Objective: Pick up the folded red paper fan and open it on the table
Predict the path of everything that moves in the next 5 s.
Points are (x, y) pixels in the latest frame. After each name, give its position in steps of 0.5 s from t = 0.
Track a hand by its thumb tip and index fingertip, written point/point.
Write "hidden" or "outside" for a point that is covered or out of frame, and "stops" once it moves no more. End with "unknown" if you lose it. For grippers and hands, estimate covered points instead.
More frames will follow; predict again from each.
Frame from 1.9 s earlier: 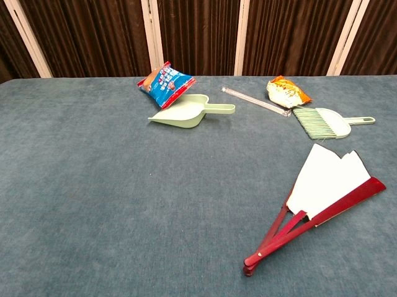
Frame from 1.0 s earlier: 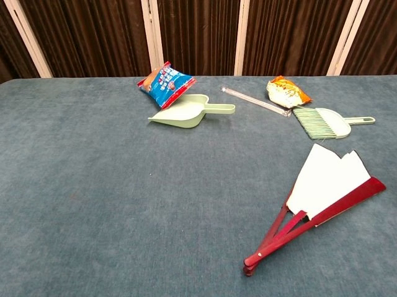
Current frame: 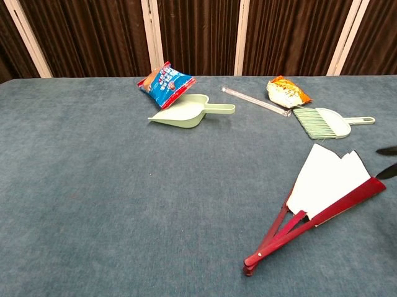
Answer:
right robot hand: (396, 238)/(377, 178) (388, 248)/(353, 189) (363, 244)/(334, 203) (342, 244)/(316, 207) (323, 235)/(304, 207) (321, 226)/(311, 207) (325, 215)/(315, 196) (334, 223)/(310, 190) (335, 230)/(308, 196) (325, 230)/(310, 207) (318, 226)/(315, 214)

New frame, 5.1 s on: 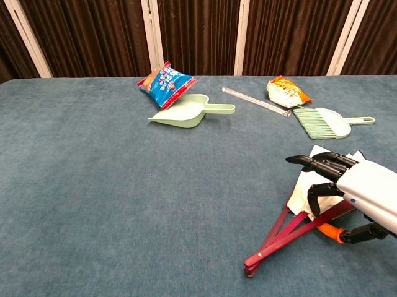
red and white paper fan: (321, 200) (323, 193) (315, 158) (282, 90) (223, 49) (146, 39) (84, 48) (84, 50) (84, 50) (96, 50) (105, 45)
left robot hand: outside outside outside outside outside outside (18, 119)/(38, 65) (61, 114)/(76, 66) (78, 108)/(90, 62) (100, 119)/(109, 74) (93, 96)/(80, 75)
right robot hand: (317, 225)/(317, 215) (321, 213)/(321, 204) (324, 157)/(324, 150) (287, 75)/(285, 65) (221, 30)/(219, 19) (136, 18)/(135, 6) (66, 19)/(68, 6) (65, 19)/(68, 6) (63, 15)/(66, 3) (76, 13)/(79, 1) (102, 8)/(105, 0)

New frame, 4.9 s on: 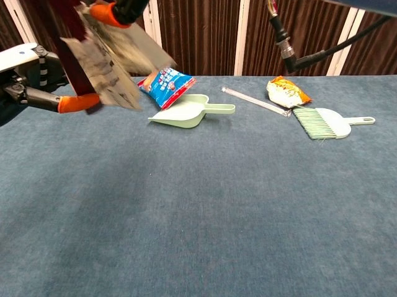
red and white paper fan: (102, 48) (115, 33) (139, 36) (166, 39) (182, 46) (190, 54) (222, 86) (244, 107) (247, 123) (246, 129) (246, 129)
left robot hand: (98, 98)/(87, 73) (74, 90)/(51, 85) (54, 71)/(26, 66) (57, 65)/(27, 60) (70, 72)/(43, 69) (81, 84)/(58, 81) (91, 97)/(75, 95) (93, 105)/(90, 67) (67, 99)/(73, 20) outside outside
right robot hand: (91, 11)/(94, 0) (143, 0)/(147, 0) (200, 4)/(200, 0) (248, 15)/(248, 6) (273, 31)/(275, 21) (285, 43)/(287, 35) (302, 59)/(301, 52) (320, 80)/(308, 57) (342, 96)/(313, 56) (382, 83)/(358, 29) outside

